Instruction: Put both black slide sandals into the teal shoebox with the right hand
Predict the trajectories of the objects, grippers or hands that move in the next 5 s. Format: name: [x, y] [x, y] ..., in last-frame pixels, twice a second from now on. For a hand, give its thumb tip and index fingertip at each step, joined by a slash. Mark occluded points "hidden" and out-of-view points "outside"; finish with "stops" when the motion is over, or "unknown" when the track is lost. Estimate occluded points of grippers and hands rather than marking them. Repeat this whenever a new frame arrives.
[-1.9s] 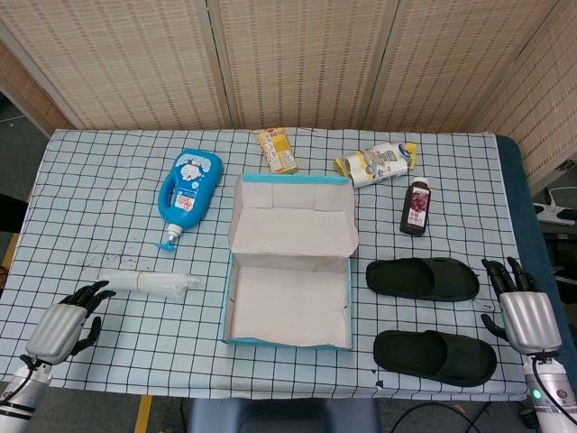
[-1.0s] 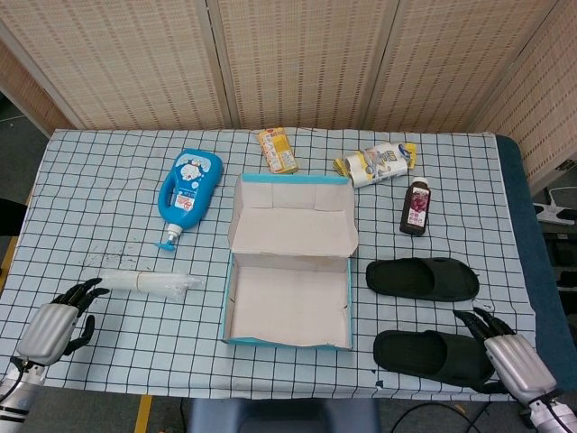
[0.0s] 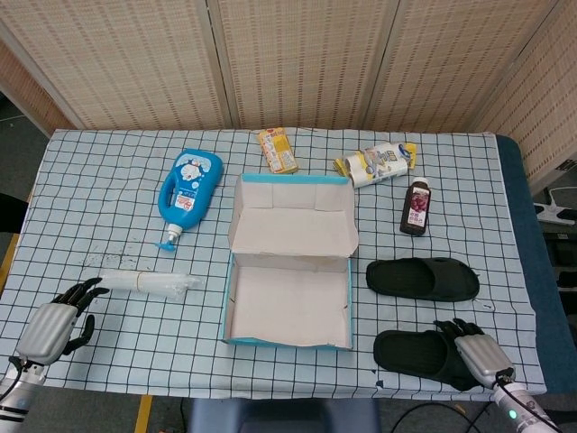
black slide sandal: [435, 358] [438, 352] [451, 335] [422, 319] [336, 312] [281, 310] [281, 317] [283, 326] [286, 318] stops
right robot hand: [453, 385]/[434, 322] [463, 378]/[442, 324] [478, 365]/[457, 307] [449, 347]/[428, 287] [363, 333]/[342, 281] [308, 326]/[287, 280] [306, 331]/[286, 287] [307, 336]/[288, 297] [316, 327]/[290, 269] [343, 309]/[325, 242] [421, 300]/[408, 242]

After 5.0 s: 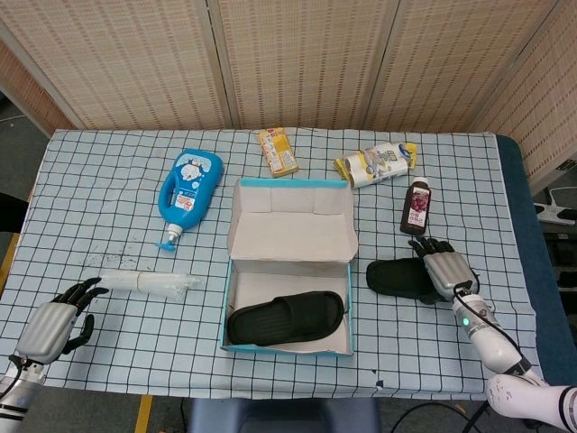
black slide sandal: [286, 318] [286, 318] [286, 318] [286, 318] [286, 318] [286, 318] [286, 318] [285, 318] [291, 318] [298, 318] [300, 318]
black slide sandal: [422, 279] [422, 279] [424, 276] [432, 264] [390, 260] [325, 262] [276, 272] [279, 283] [289, 285] [295, 286] [297, 285]
right robot hand: [421, 300]/[408, 242] [425, 301]/[414, 246] [430, 299]/[422, 250] [440, 292]/[432, 242] [404, 292]/[393, 235] [343, 292]/[328, 240] [292, 301]/[273, 249] [289, 312]/[273, 265] [298, 314]/[283, 271] [304, 313]/[290, 269] [314, 308]/[299, 260]

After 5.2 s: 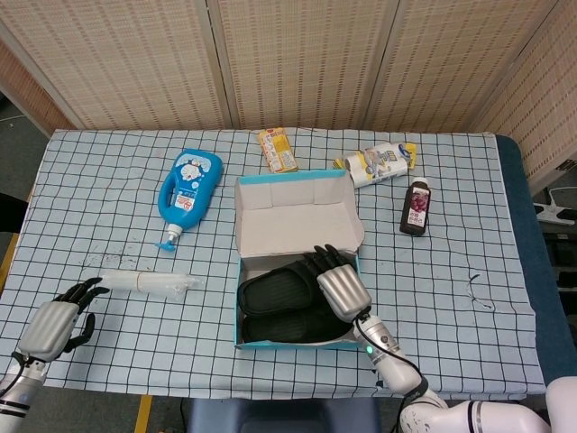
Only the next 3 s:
black slide sandal: [299, 318] [299, 318] [299, 318] [304, 318] [312, 319] stops
black slide sandal: [297, 285] [297, 285] [297, 285] [300, 287] [307, 290] stops
right robot hand: [318, 306]/[303, 254] [311, 317]/[289, 267] [297, 328]/[276, 300] [285, 328]/[267, 305] [289, 329]/[271, 307] [298, 320]/[278, 299] [399, 312]/[384, 270]

